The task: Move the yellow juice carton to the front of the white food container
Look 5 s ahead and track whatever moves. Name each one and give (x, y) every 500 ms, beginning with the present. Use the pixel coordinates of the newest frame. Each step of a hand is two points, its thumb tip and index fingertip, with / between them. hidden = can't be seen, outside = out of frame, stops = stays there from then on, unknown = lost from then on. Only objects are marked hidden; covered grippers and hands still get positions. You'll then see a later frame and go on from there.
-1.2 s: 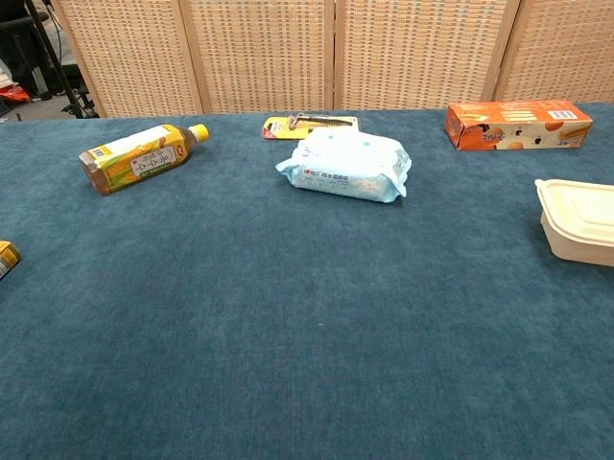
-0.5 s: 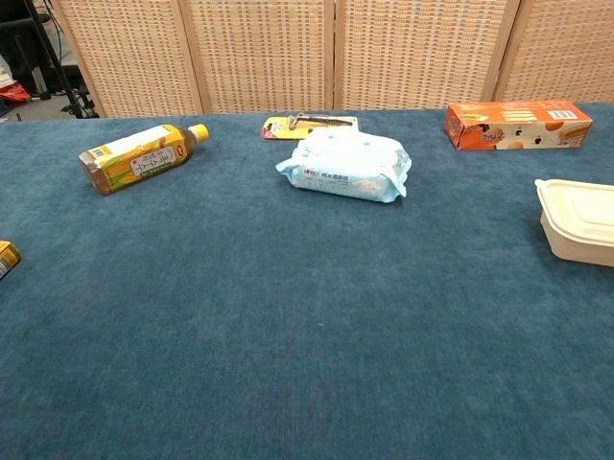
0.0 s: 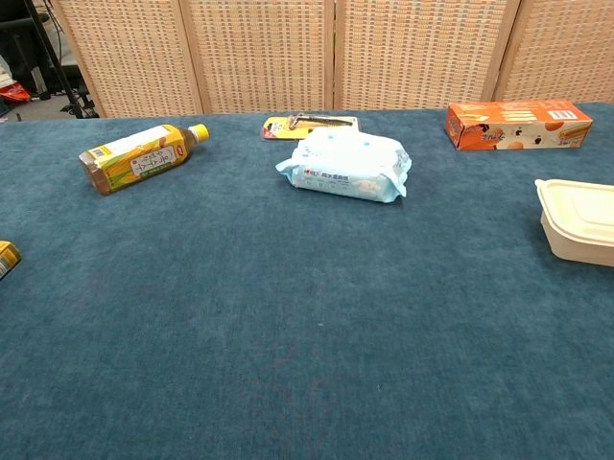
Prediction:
yellow juice carton: (5, 259) (9, 252) (101, 203) (235, 241) (263, 253) (263, 253) (263, 253) (263, 253) (264, 248) (267, 242) (263, 193)
left robot hand: outside outside (98, 227)/(138, 149) (210, 245)/(259, 148) (70, 194)/(108, 74) outside outside outside outside outside outside
right robot hand: outside outside outside outside outside (543, 242)/(445, 107) (377, 272)/(290, 150) (243, 298)/(175, 193) (262, 290)/(217, 201) (276, 276)/(243, 195) (277, 231)/(244, 149)

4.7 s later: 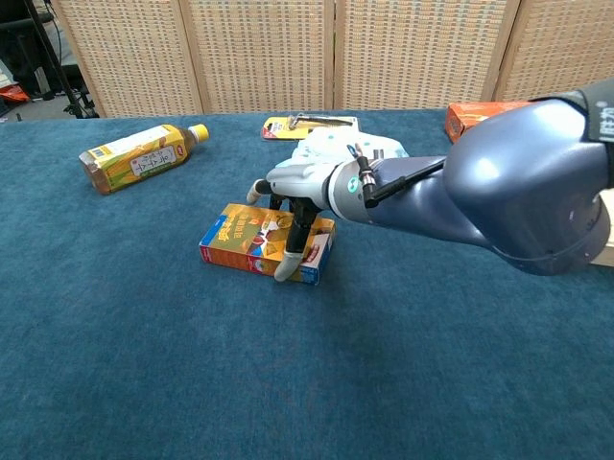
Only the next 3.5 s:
yellow juice carton: (268, 242) (260, 160) (459, 148) (578, 230) (593, 283) (591, 308) stops
right robot hand: (278, 278)/(249, 201) (276, 200)/(241, 114) (479, 189)/(420, 101) (597, 277)/(575, 178) (612, 331)/(596, 231) (612, 355)/(591, 256) outside outside

